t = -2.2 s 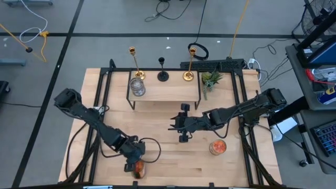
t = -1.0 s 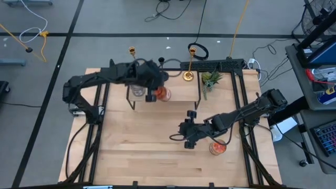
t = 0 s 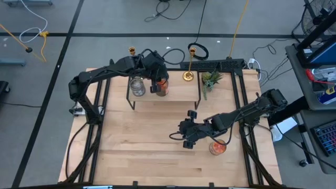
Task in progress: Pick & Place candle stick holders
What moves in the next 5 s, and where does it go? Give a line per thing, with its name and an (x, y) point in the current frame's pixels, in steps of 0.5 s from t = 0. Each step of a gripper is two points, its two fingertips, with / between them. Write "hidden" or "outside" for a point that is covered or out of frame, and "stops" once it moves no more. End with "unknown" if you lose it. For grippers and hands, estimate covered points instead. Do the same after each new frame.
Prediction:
orange candle in clear glass jar: (217, 148) (217, 148) (217, 148) (217, 148) (217, 148) (213, 152) (209, 155) (184, 138) (186, 106) (190, 96) (191, 91)
robot's left gripper: (163, 76)/(163, 77) (162, 78)/(162, 79) (155, 94)/(154, 95) (147, 115)/(147, 116) (147, 123)/(146, 124) stops
robot's right gripper: (177, 131)/(178, 126) (177, 132)/(178, 127) (191, 144)/(191, 139) (215, 143)/(217, 139) (224, 144)/(227, 140) (225, 145)/(225, 144) (211, 147)/(211, 147) (187, 129)/(187, 129) (191, 98)/(191, 98) (193, 84)/(193, 84) (192, 81)/(193, 80)

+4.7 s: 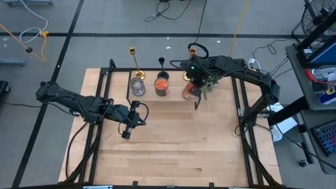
robot's left gripper: (146, 123)/(146, 124) (146, 123)/(146, 124) (146, 123)/(146, 124) (144, 117)/(144, 118) (126, 112)/(126, 113) (130, 115)/(130, 115) (133, 112)/(133, 113) (136, 113)/(136, 114) (134, 107)/(134, 108) (128, 111)/(128, 112) (131, 113)/(131, 113)
robot's right gripper: (193, 83)/(193, 83) (192, 81)/(193, 79) (190, 78)/(191, 76) (191, 84)/(192, 81) (195, 105)/(195, 101) (206, 115)/(205, 112) (210, 114)/(209, 111) (215, 115)/(214, 112) (216, 118)/(215, 115) (214, 118)/(213, 115) (212, 119)/(211, 116)

